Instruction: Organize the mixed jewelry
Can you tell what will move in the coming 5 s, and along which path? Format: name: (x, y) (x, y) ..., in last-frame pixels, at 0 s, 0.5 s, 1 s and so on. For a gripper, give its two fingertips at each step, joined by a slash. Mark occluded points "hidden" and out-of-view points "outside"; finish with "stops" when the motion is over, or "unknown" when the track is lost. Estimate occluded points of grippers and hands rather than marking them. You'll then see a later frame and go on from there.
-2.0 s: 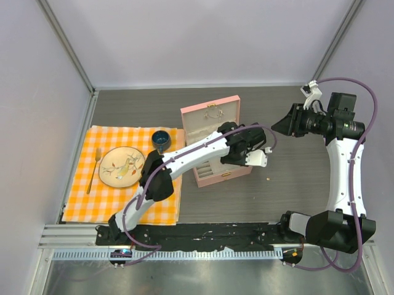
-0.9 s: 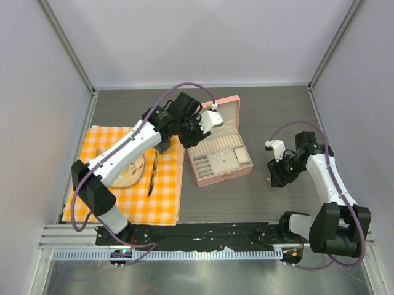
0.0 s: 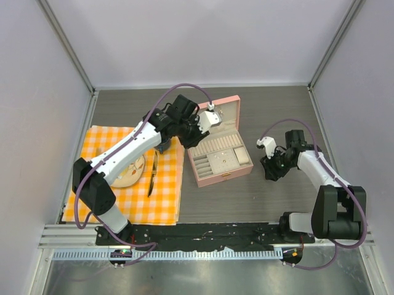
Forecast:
small gold earring: hidden hidden hidden hidden hidden hidden hidden (243, 124) (237, 119) stops
robot's left gripper: (194, 139)/(197, 145) (193, 139)/(196, 145) (193, 139)/(195, 144) (192, 139)/(195, 144) (192, 139)/(195, 144) (193, 140)/(195, 145) (202, 137)/(205, 141) (221, 129)/(227, 137) (226, 123)/(232, 130) (229, 118)/(234, 122) (232, 117)/(235, 120)
robot's right gripper: (266, 178)/(271, 172) (265, 178)/(269, 174) (265, 179)/(268, 176) (265, 177)/(267, 176) (266, 177)/(266, 177) (266, 176)/(266, 176) (259, 147)/(259, 147) (243, 120)/(243, 120) (235, 117)/(235, 117) stops

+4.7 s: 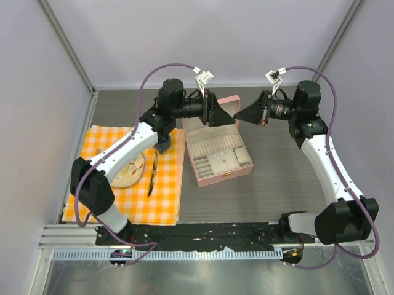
robot's left gripper: (231, 117)/(235, 120) (233, 118)/(235, 119) (234, 118)/(235, 119) (235, 118)/(235, 119) (234, 120)/(235, 121) (227, 126)/(228, 126) (213, 143)/(214, 145) (217, 161)/(218, 163) stops
robot's right gripper: (234, 116)/(234, 116) (234, 116)/(234, 116) (234, 116)/(234, 116) (234, 116)/(235, 115) (236, 119)/(238, 116) (240, 118)/(242, 115) (247, 117)/(253, 114) (256, 118)/(264, 115) (260, 119)/(267, 117) stops

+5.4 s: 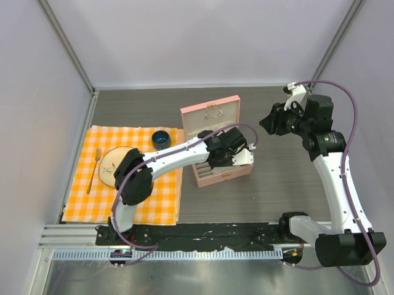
robot's left gripper: (215, 160)/(215, 162) (215, 161)/(215, 163) (216, 161)/(216, 163) (216, 162)/(216, 164) (216, 163)/(216, 165) (217, 163)/(217, 165) (217, 162)/(217, 165) (218, 160)/(217, 167) (217, 155)/(217, 163) (197, 131)/(201, 141) (162, 106)/(180, 117)

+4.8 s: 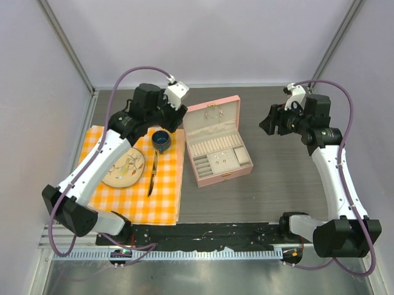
pink jewelry box: (216, 142) (216, 142) (216, 142) (217, 143) (218, 148) (220, 155) stops
robot's left gripper: (172, 112)/(183, 121) (162, 110)/(180, 119) (175, 108)/(192, 117) (187, 112)/(201, 122) (190, 119)/(203, 132) (195, 129)/(207, 143) (212, 139)/(224, 157) (218, 145)/(227, 165) (220, 145)/(230, 166) (219, 147)/(230, 168) (218, 149)/(230, 168)
robot's right gripper: (261, 124)/(273, 121) (259, 125)/(277, 121) (259, 125)/(277, 121) (258, 127)/(276, 123) (258, 127)/(276, 123) (259, 128)/(277, 124) (259, 128)/(278, 124) (259, 130)/(278, 125) (259, 133)/(278, 129) (261, 133)/(280, 128) (262, 133)/(282, 128)

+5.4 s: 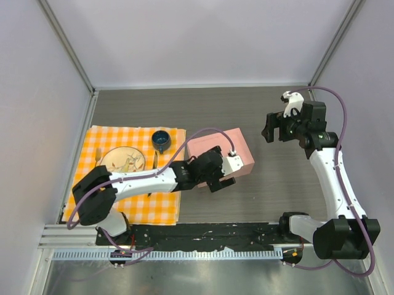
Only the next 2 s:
robot's left gripper: (213, 159)/(222, 180) (186, 116)/(204, 131) (145, 96)/(168, 100) (121, 92)/(146, 92) (125, 93)/(148, 93)
robot's right gripper: (263, 133)/(283, 128) (270, 122)/(293, 118) (281, 110)/(306, 109) (288, 99)/(315, 98) (288, 90)/(315, 89)

